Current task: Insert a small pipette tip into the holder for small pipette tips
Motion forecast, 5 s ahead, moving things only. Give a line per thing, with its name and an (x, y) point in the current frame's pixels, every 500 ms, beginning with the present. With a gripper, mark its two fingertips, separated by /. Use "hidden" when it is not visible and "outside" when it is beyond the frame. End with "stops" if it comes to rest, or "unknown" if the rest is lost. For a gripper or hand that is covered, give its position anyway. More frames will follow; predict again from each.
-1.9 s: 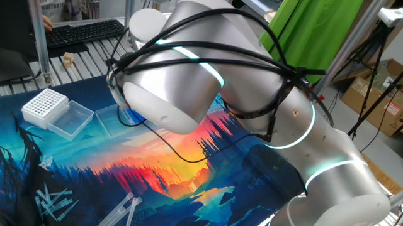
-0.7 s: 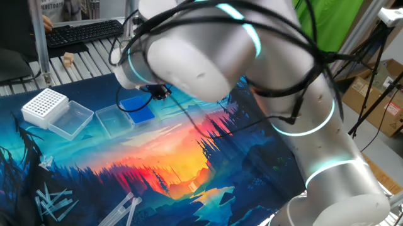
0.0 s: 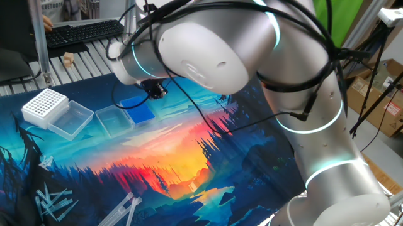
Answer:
small clear pipette tip: hidden (148, 100) (145, 101) (143, 102) (141, 104) (140, 105) (140, 105) stops
gripper: (151, 95)/(151, 96) (148, 96)/(149, 96) (146, 97)/(147, 98) (144, 99)/(144, 99) (142, 100)/(143, 101) (142, 101)/(142, 102) (141, 101)/(142, 102) (141, 102)/(141, 102) stops

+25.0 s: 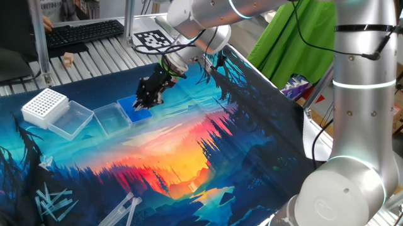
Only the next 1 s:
gripper: (135, 108)/(136, 110) (133, 103)/(139, 113) (130, 97)/(141, 111)

